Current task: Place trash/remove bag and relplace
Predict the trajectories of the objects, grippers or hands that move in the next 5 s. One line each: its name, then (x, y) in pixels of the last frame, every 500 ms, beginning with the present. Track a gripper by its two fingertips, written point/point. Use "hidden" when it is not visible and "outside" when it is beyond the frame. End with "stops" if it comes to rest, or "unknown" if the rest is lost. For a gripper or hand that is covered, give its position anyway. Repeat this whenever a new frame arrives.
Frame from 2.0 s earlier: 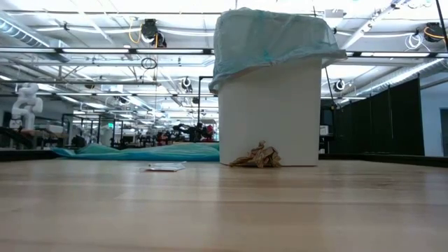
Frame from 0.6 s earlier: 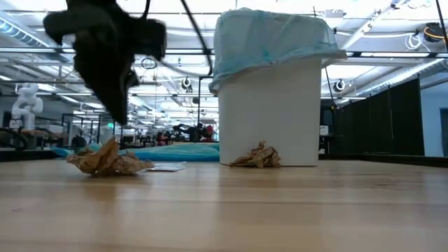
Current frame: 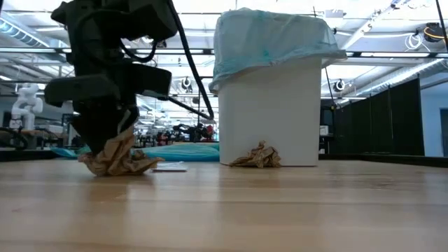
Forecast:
large crumpled brown paper: (118, 157) (142, 95) (199, 2) (232, 5) (258, 7) hidden hidden hidden hidden hidden hidden
flat white wrapper: (169, 167) (169, 167) (169, 167) (169, 167) (169, 167) (169, 167) (170, 167) (177, 167) (185, 168) (192, 169) (194, 169)
robot's left gripper: (120, 183)/(114, 189) (139, 103)/(139, 103) outside (251, 8)/(252, 6) (256, 2)/outside outside (184, 15)/(184, 15) (169, 93)/(169, 93) (166, 164)/(166, 164) (183, 177)/(183, 177) (183, 181)/(183, 181)
robot's right gripper: outside outside outside outside outside outside outside (302, 3)/(302, 3) (289, 52)/(289, 52) (281, 82)/(281, 82) (216, 156)/(215, 148)

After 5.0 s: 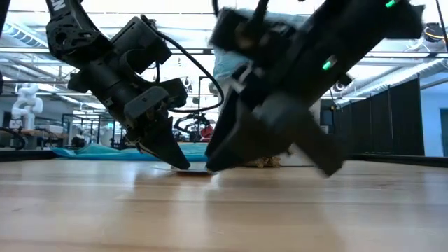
flat white wrapper: (194, 169) (194, 167) (195, 163) (200, 142) (207, 73) (212, 7) hidden hidden hidden hidden hidden
light blue bin liner: (272, 43) (272, 43) (272, 43) (272, 43) (271, 38) (270, 32) (270, 33) (270, 34) stops
robot's left gripper: (183, 181)/(183, 181) (184, 180)/(184, 180) (185, 180)/(185, 180) (201, 161)/(201, 161) (213, 115)/(213, 115) (216, 58)/(216, 58) (204, 85)/(204, 85) (189, 95)/(189, 95) (190, 49)/(190, 49) (177, 73)/(177, 73) (168, 85)/(168, 85)
robot's right gripper: (214, 161)/(213, 151) (205, 167)/(205, 158) (214, 153)/(214, 153) (213, 112)/(213, 112) (214, 24)/(214, 24) outside outside outside outside outside (309, 106)/(314, 109)

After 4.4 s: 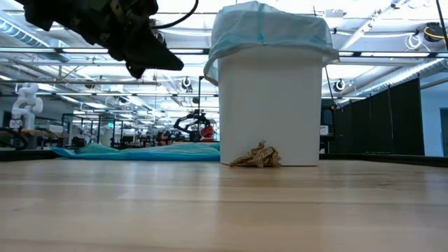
small crumpled brown paper: (258, 157) (254, 157) (251, 156) (247, 156) (233, 157) (222, 158) (227, 160) (221, 148) (207, 127) (193, 105) (213, 57)
robot's left gripper: (181, 63)/(181, 63) (168, 85)/(168, 85) (167, 85)/(167, 85) (168, 85)/(168, 85) (169, 85)/(169, 85) (169, 85)/(169, 85) (169, 85)/(169, 85) (169, 85)/(169, 85) (169, 85)/(169, 85) (172, 77)/(172, 77) outside
robot's right gripper: outside (325, 73)/(326, 82) (276, 132)/(286, 130) (263, 165)/(272, 161) (248, 139)/(248, 139) (243, 138)/(251, 137) (234, 138)/(246, 139) (234, 137)/(241, 139) (232, 159)/(243, 158) (210, 129)/(211, 129) (216, 0)/(216, 0)

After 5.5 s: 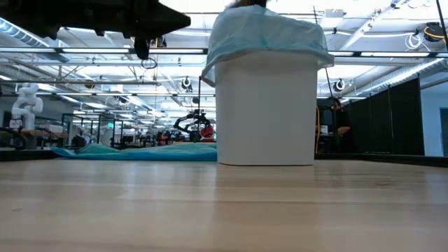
white trash bin: (266, 91) (264, 91) (266, 90) (278, 84) (291, 78) (294, 71) (295, 70) (295, 70) (299, 70) (295, 70) (283, 71)
light blue bin liner: (266, 38) (265, 40) (267, 39) (281, 25) (295, 11) (296, 2) (295, 1) (295, 1) (299, 1) (295, 1) (286, 0)
robot's left gripper: (189, 18)/(189, 18) (192, 40)/(192, 40) (192, 42)/(192, 42) (193, 42)/(193, 42) (189, 23)/(189, 23) (182, 16)/(182, 16) (186, 33)/(184, 18) (212, 61)/(211, 42) (227, 49)/(224, 32) outside outside
robot's right gripper: (256, 12)/(256, 12) (264, 41)/(270, 40) (270, 51)/(280, 47) (264, 50)/(264, 51) (255, 9)/(255, 9) outside outside outside outside outside outside

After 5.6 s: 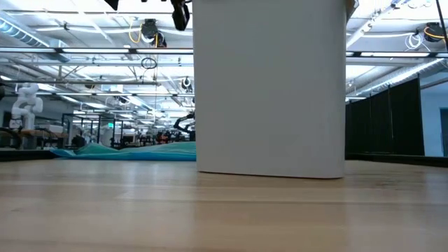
white trash bin: (270, 71) (262, 72) (255, 73) (253, 73) (252, 73) (252, 73) (252, 73) (252, 73) (250, 73) (247, 73) (241, 73)
light blue bin liner: (274, 0) (266, 0) (258, 0) (256, 0) (255, 0) (255, 0) (254, 0) (253, 0) (250, 0) (246, 0) (241, 1)
robot's right gripper: outside (358, 3)/outside (332, 6)/(331, 6) outside outside outside outside outside outside/(339, 7) outside/(328, 3) outside/(325, 12)

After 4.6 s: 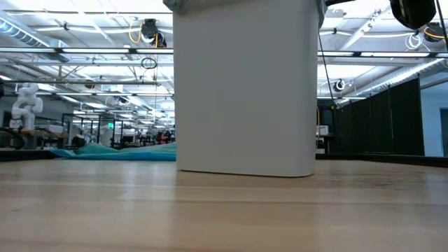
white trash bin: (246, 73) (239, 74) (235, 73) (223, 72) (207, 70) stops
robot's right gripper: outside/(328, 3) outside/(321, 16) (309, 1)/(309, 1) outside outside outside outside (252, 4)/(251, 25) outside outside outside/(249, 3)

